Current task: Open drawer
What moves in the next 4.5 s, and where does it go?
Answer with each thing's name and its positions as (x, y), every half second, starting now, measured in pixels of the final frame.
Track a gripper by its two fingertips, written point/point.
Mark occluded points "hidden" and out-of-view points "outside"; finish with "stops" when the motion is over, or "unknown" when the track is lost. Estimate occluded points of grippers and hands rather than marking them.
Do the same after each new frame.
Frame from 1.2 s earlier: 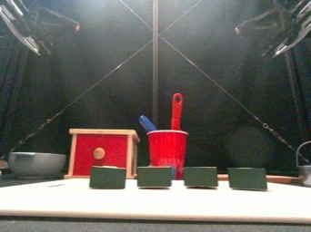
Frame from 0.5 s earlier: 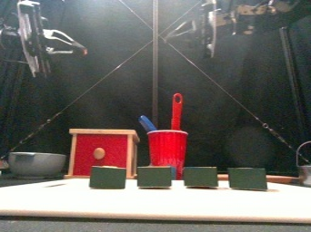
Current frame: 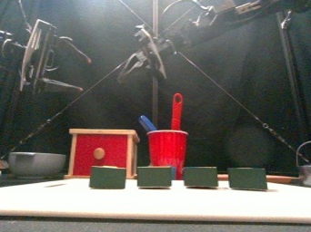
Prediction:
red drawer with wooden knob: (101, 155) (101, 155) (101, 155) (101, 155) (101, 155) (99, 154) (95, 152) (93, 151) (90, 152) (92, 154)
left gripper: (90, 62)/(82, 90) (93, 97)/(76, 122) (99, 124)/(77, 147) (105, 138)/(86, 155) (105, 150)/(95, 159) (103, 148)/(91, 158) (100, 145)/(87, 156) (97, 143)/(83, 155) (99, 141)/(78, 157) (108, 120)/(82, 145)
right gripper: (119, 80)/(121, 82) (115, 113)/(119, 114) (115, 132)/(120, 133) (117, 133)/(122, 134) stops

